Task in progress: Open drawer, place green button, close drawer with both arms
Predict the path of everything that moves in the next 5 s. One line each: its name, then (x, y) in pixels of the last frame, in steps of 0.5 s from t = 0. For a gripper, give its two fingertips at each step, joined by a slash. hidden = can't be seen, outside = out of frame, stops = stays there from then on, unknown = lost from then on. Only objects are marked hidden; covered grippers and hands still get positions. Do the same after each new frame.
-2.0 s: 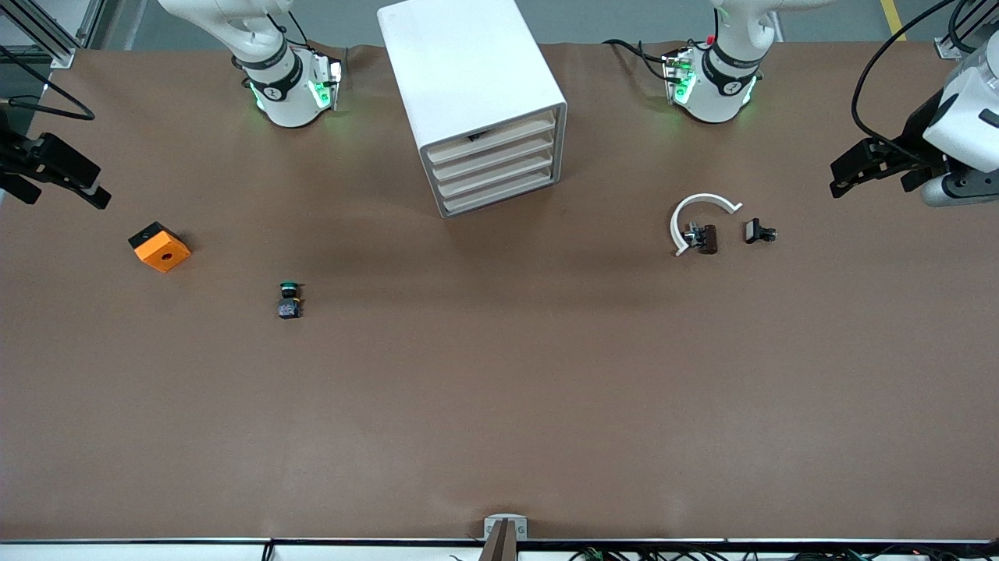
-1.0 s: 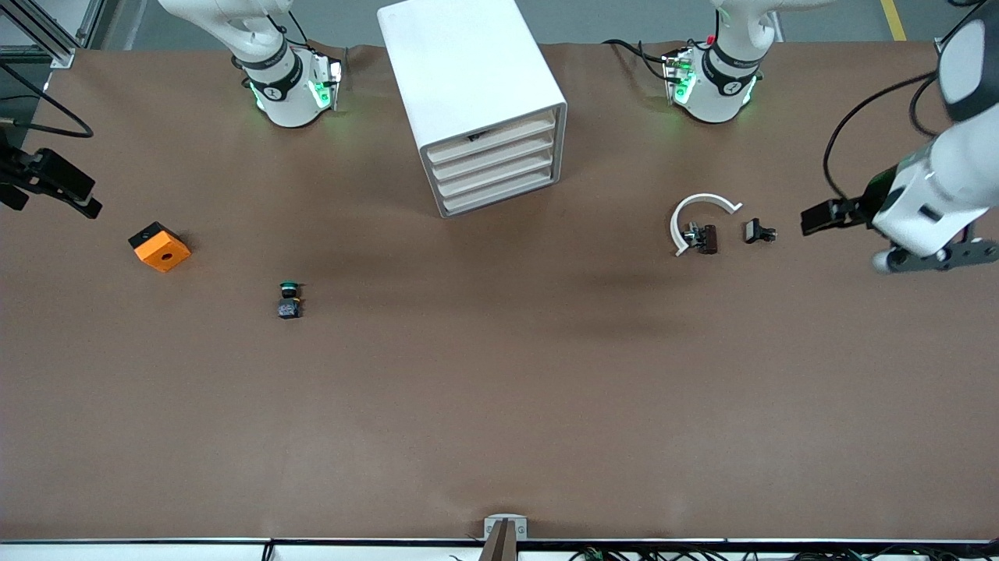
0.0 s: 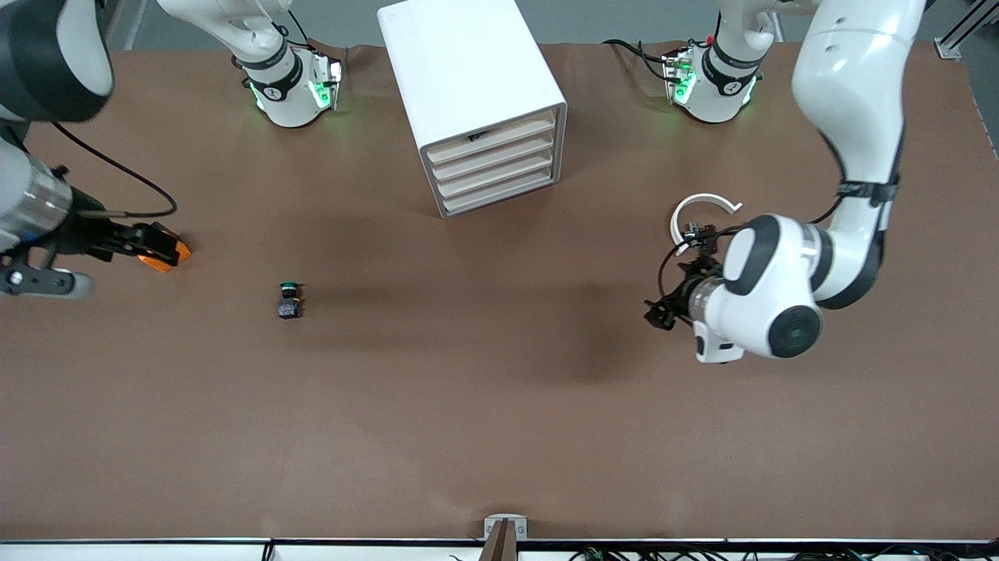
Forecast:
green push button: (289, 299) (289, 299) (289, 299) (289, 299) (289, 299) (289, 299) (289, 299) (279, 302) (325, 278) (391, 245) (449, 223)
white drawer: (481, 137) (481, 137) (481, 137) (481, 137) (481, 137) (481, 137) (486, 151) (503, 188) (508, 200) stops
robot's left gripper: (645, 303)/(675, 268) (586, 297)/(590, 255) (527, 264)/(528, 227) (500, 214)/(497, 182) (493, 183)/(491, 162) (492, 170)/(491, 165) (497, 180)/(497, 177) (515, 220)/(515, 216) (526, 257)/(525, 234) (555, 291)/(552, 253) (618, 333)/(614, 292)
robot's right gripper: (116, 256)/(176, 260) (168, 288)/(221, 287) (212, 302)/(257, 301) (238, 303)/(280, 301) (263, 309)/(303, 308) (265, 310)/(305, 310) (275, 310)/(300, 310) (274, 315)/(292, 315) (246, 300)/(267, 300) (335, 253)/(356, 260) (431, 214)/(448, 225)

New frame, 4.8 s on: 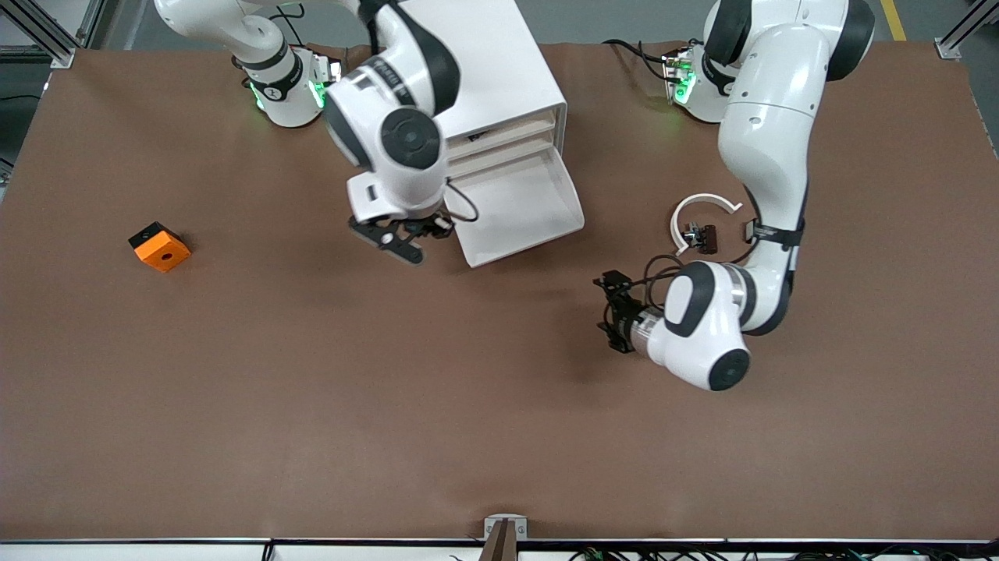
green push button: (435, 223) (476, 222) (510, 221) (510, 221) (510, 221) (510, 221) (510, 221) (510, 221) (503, 205) (493, 182) hidden
white drawer: (510, 204) (510, 204) (510, 204) (510, 204) (510, 204) (510, 204) (510, 204) (509, 203) (503, 187) (490, 156) (481, 138)
robot's left gripper: (598, 320)/(594, 281) (664, 350)/(661, 307) (681, 351)/(684, 307) (678, 350)/(695, 309) (677, 349)/(707, 314) (668, 338)/(706, 313) (614, 300)/(654, 285) (552, 271)/(591, 260) (512, 238)/(550, 230) (483, 205)/(521, 198) (472, 192)/(510, 184)
robot's right gripper: (404, 220)/(423, 231) (472, 213)/(487, 226) (500, 217)/(512, 230) (496, 213)/(516, 235) (464, 183)/(496, 217) (319, 155)/(368, 180) (168, 183)/(223, 191) (104, 200)/(162, 206) (85, 200)/(146, 204) stops

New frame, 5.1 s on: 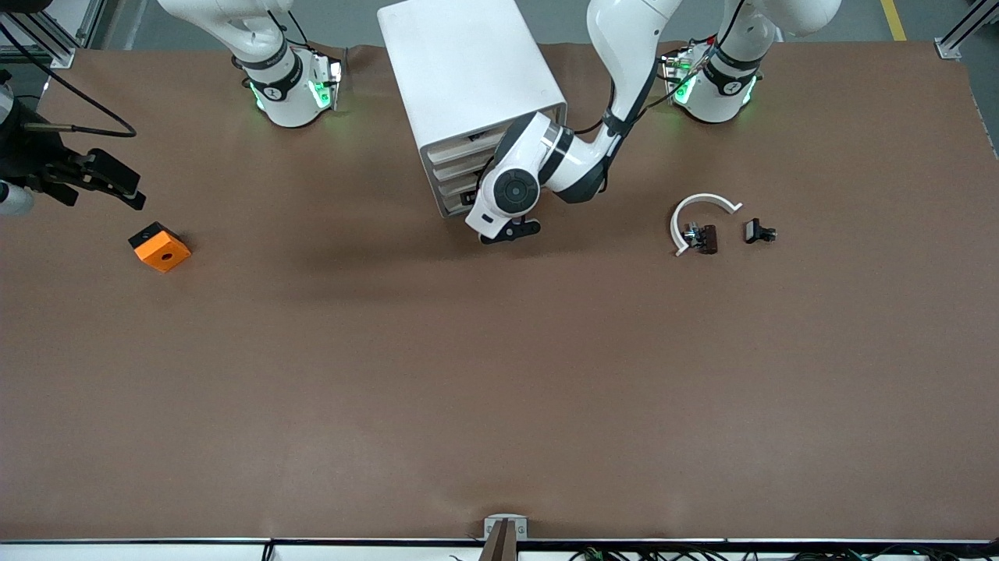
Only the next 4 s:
robot's left gripper: (473, 195)/(510, 187) (547, 282)/(589, 271) (693, 317)/(746, 303) (790, 275)/(849, 256) (826, 243)/(889, 223) (865, 200)/(931, 189) (844, 177)/(910, 168) (835, 177)/(900, 168) (825, 178)/(889, 172)

